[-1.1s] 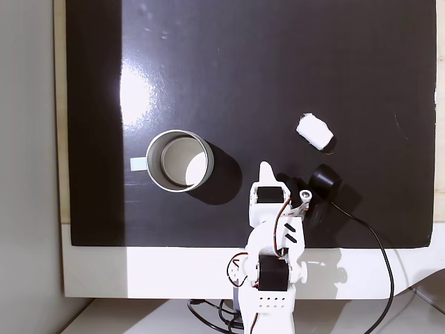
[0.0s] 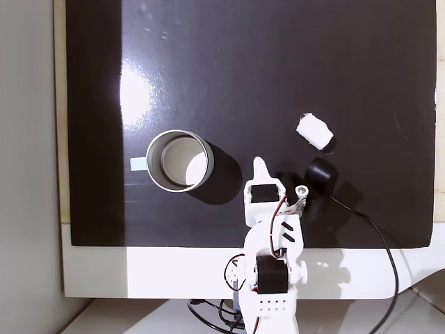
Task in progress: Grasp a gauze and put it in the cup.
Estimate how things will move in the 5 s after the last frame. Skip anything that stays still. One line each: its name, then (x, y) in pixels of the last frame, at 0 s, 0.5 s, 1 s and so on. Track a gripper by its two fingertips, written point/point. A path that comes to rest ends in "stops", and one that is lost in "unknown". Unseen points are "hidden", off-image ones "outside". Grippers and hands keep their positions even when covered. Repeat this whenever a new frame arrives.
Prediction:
white gauze roll: (315, 131) (315, 131) (315, 131) (315, 132) (314, 133) (314, 134) (314, 135) (314, 135) (307, 133) (296, 131) hidden
gripper: (262, 159)/(262, 159) (294, 139)/(295, 137) (313, 140)/(332, 124) (310, 139)/(333, 121) (306, 143)/(327, 125) (305, 142)/(322, 128) (307, 143)/(312, 139) (311, 140)/(317, 136) (309, 138)/(315, 131) (267, 134)/(270, 127) (195, 151)/(195, 144)

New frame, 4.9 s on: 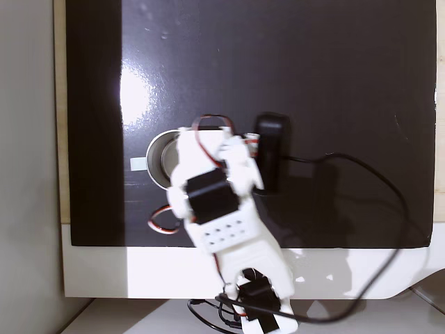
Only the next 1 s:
gripper: (204, 147)/(204, 140) (186, 162)/(185, 155) (179, 170)/(178, 163)

